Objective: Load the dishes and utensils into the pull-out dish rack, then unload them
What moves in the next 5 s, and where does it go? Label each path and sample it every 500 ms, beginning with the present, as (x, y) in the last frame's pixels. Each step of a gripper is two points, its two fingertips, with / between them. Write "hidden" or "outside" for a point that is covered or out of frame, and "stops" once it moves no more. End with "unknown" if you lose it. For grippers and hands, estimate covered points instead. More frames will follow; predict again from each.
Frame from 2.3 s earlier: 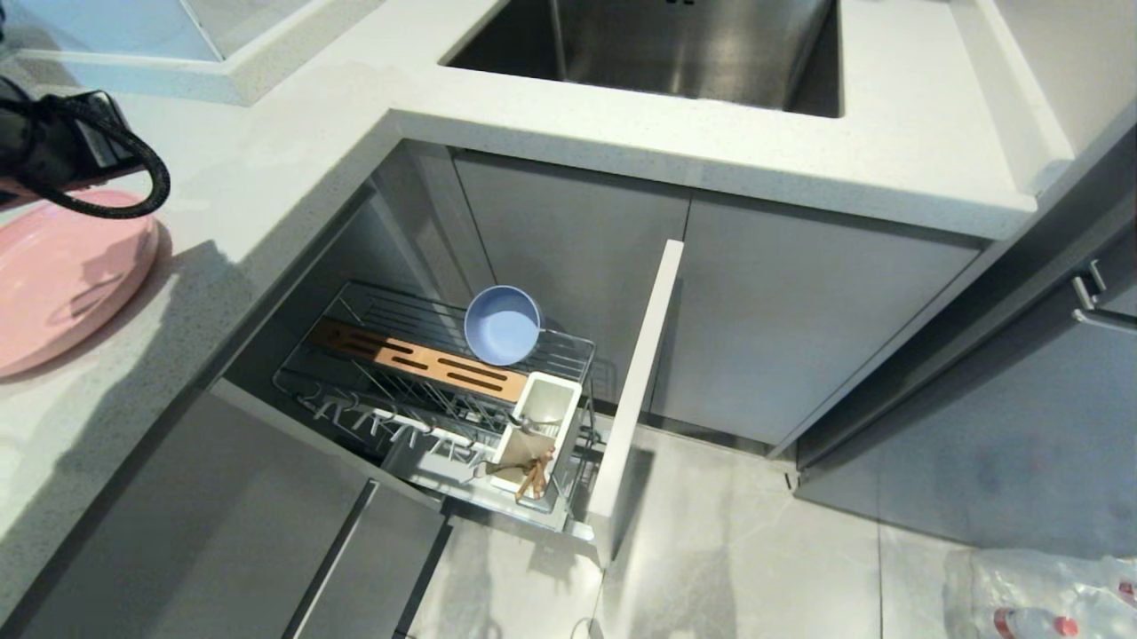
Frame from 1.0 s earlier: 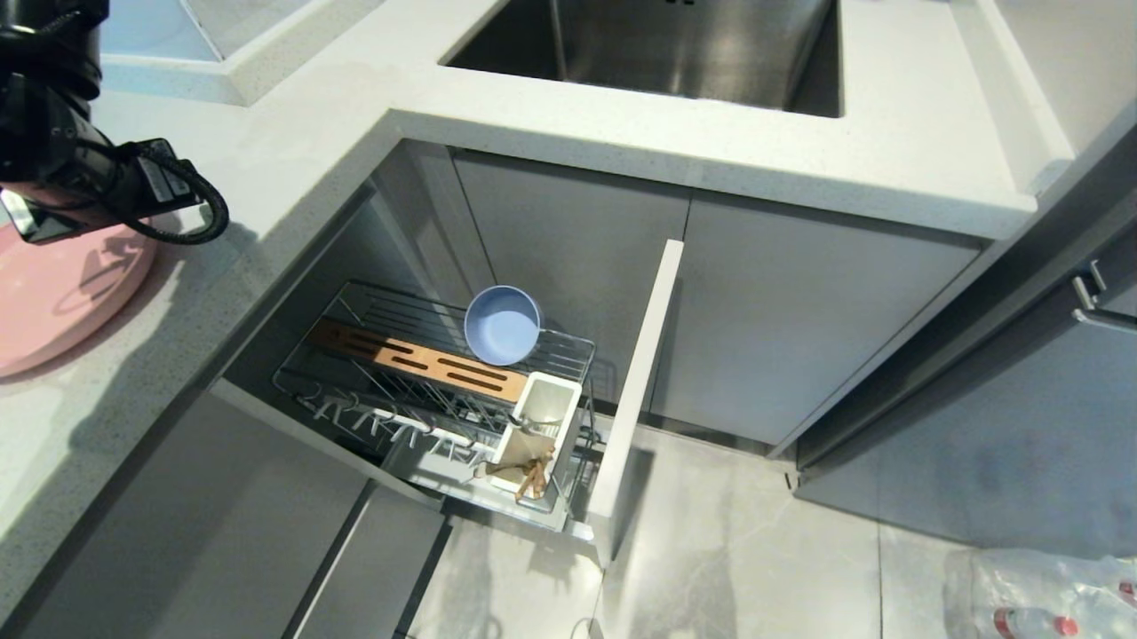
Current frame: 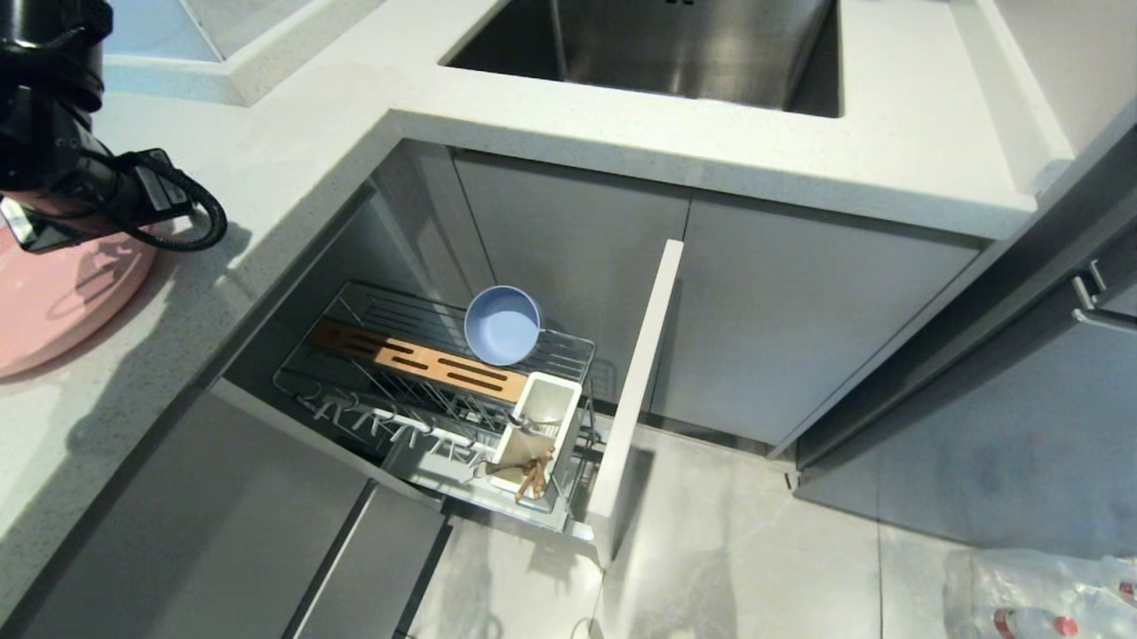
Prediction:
pink plate: (43, 284) (17, 284) (33, 246) (59, 199) (105, 156) (279, 143) (416, 167) (442, 273) (441, 307) (442, 337) (446, 357)
robot's left gripper: (66, 234)/(183, 209) (116, 222)/(120, 221) (97, 219)/(101, 218) outside/(1, 86) outside outside (397, 8)/(399, 4) (416, 164)/(417, 161) (405, 201)/(405, 199) (405, 249)/(405, 247) (406, 271)/(407, 269)

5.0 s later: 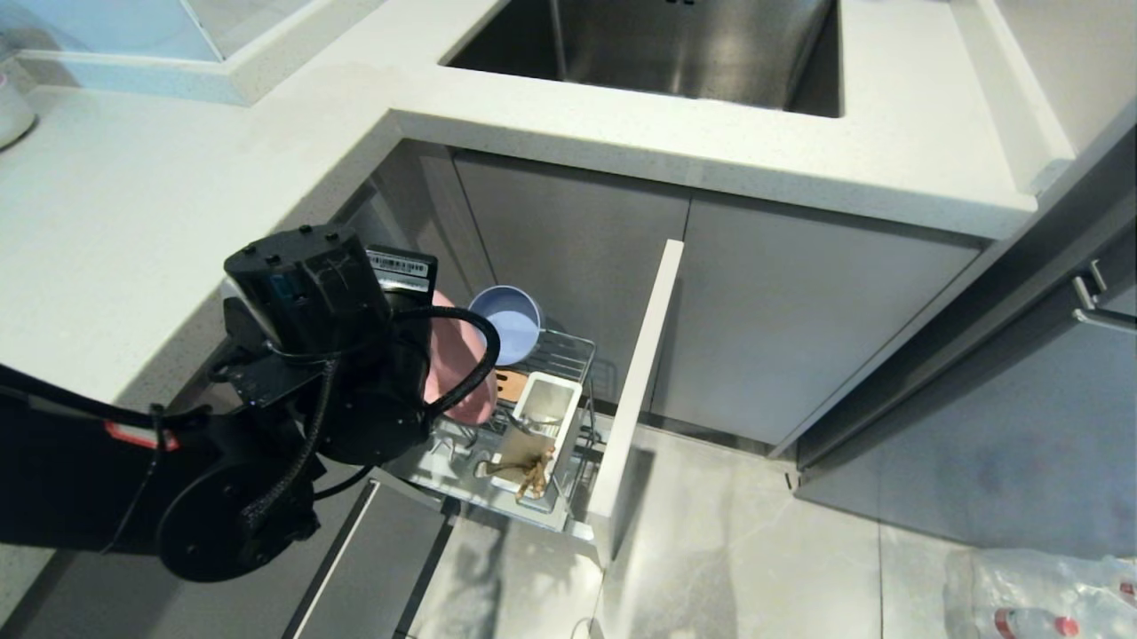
pink plate: (446, 357) (451, 374) (454, 386) (450, 367) (446, 358) (446, 364) (445, 371) (444, 378) (443, 385) stops
robot's left gripper: (406, 271)/(407, 269) (424, 299)/(425, 297) (429, 311)/(429, 309) (421, 291)/(421, 289) (409, 285)/(410, 284) (412, 298)/(412, 296) (419, 311)/(419, 309) (422, 322)/(423, 320) (424, 332)/(424, 330) (430, 342)/(430, 341) (436, 353)/(437, 351)

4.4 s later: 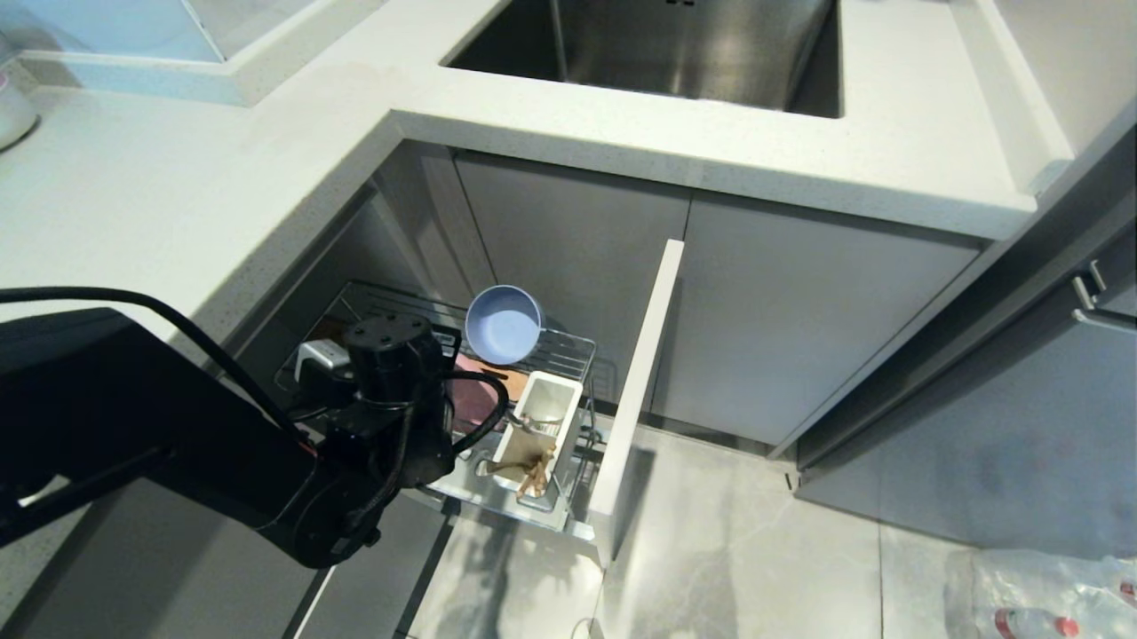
robot's left gripper: (429, 340)/(429, 338) (436, 352)/(436, 351) (434, 353)/(434, 351) (430, 349)/(431, 347) (426, 351)/(427, 349) (427, 353)/(428, 352) (430, 357)/(430, 356) (430, 358)/(431, 356) (430, 360)/(431, 359) (429, 373)/(434, 361) (420, 389)/(442, 340)

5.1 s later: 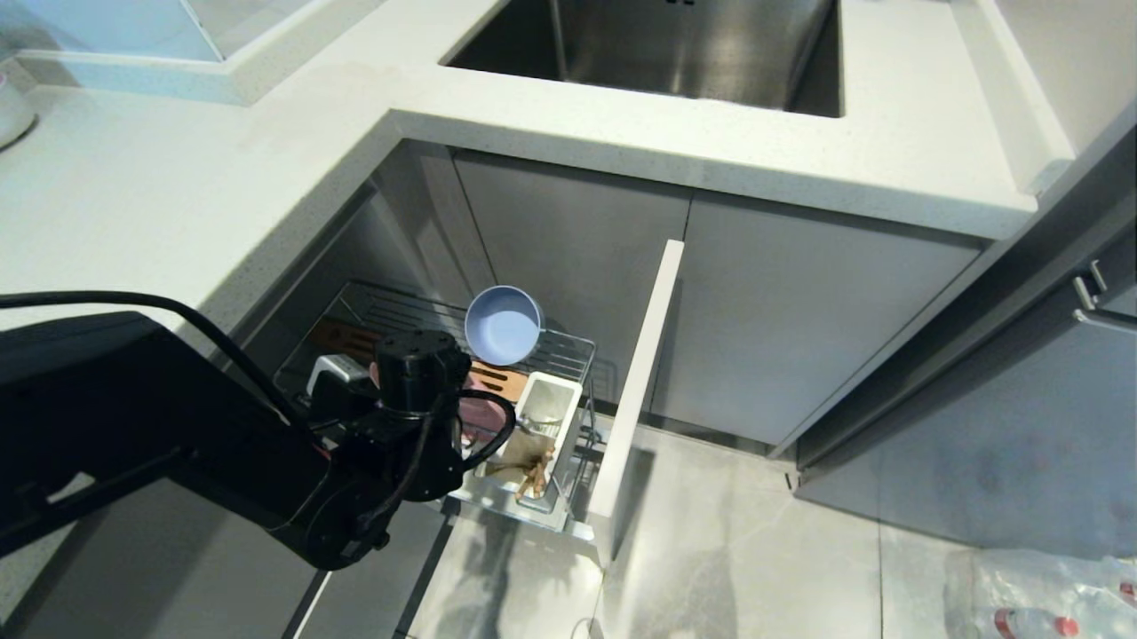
robot's left gripper: (419, 391)/(444, 336) (406, 395)/(441, 326) (376, 371)/(406, 308) (355, 312)/(356, 310) (169, 97)/(171, 94) outside outside outside outside outside outside

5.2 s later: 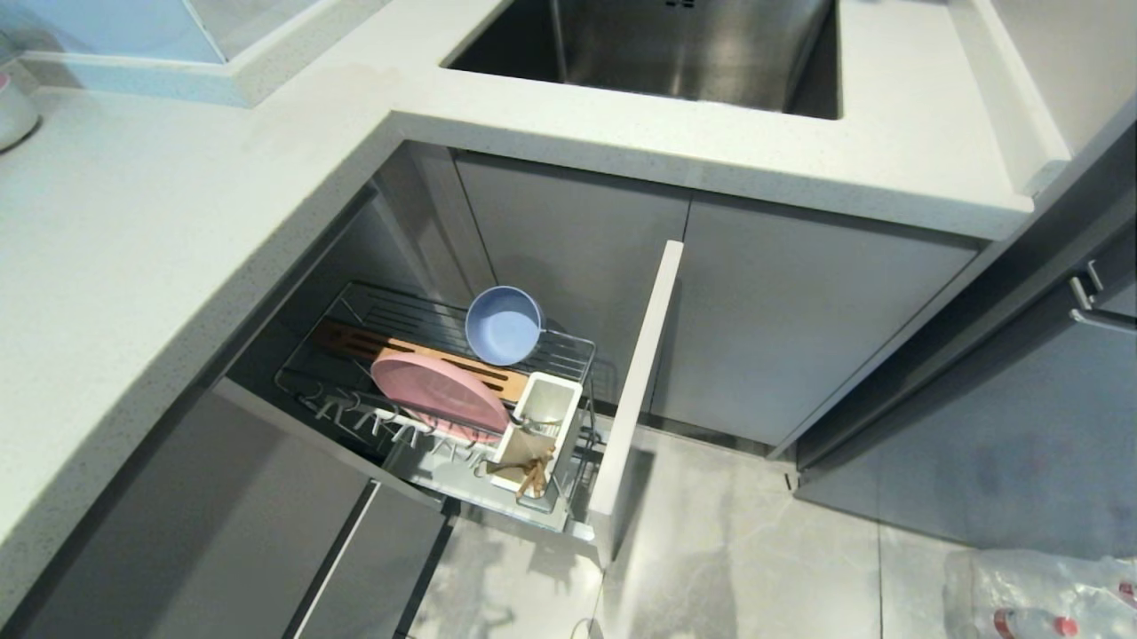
robot's left gripper: outside outside outside outside (339, 184)/(341, 181) (421, 296)/(422, 294) (421, 337)/(422, 336) (409, 358)/(411, 356) (391, 386)/(427, 344) (397, 409)/(446, 348) (400, 419)/(449, 352)

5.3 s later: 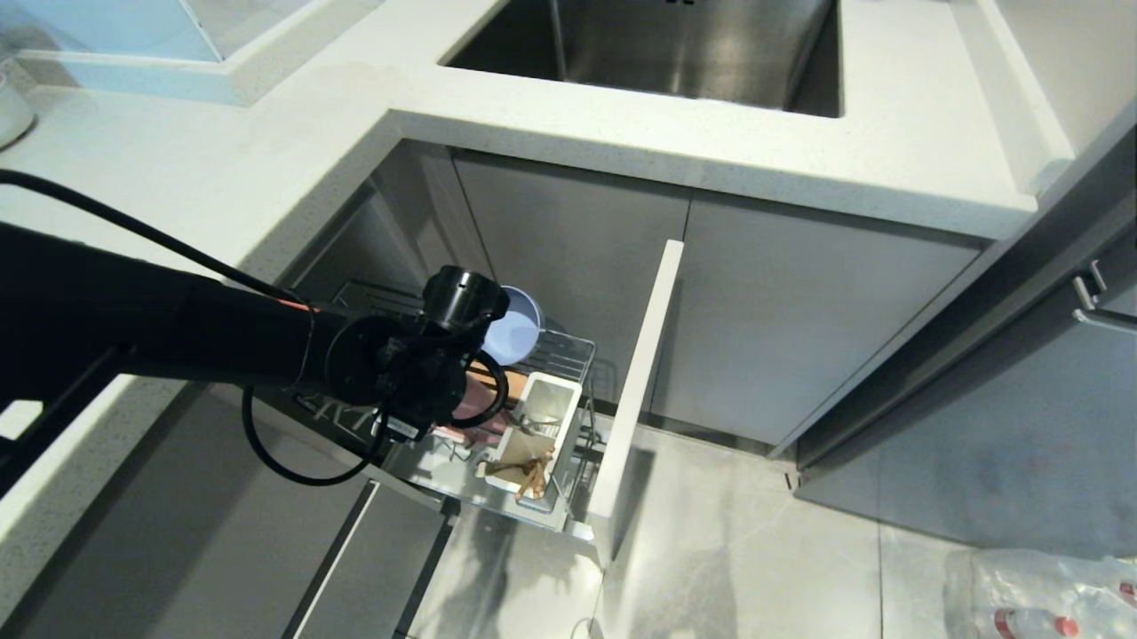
pink plate: (439, 396) (437, 396) (433, 390) (423, 384) (423, 382) (336, 271) (195, 143) (49, 129) (0, 173) (0, 246) (0, 319)
robot's left gripper: (401, 417)/(449, 350) (415, 399)/(436, 370) (420, 387)/(427, 377) (408, 350)/(414, 339) (433, 288)/(434, 286) (393, 184)/(395, 181) outside outside outside (23, 174)/(27, 173) (69, 231)/(73, 230)

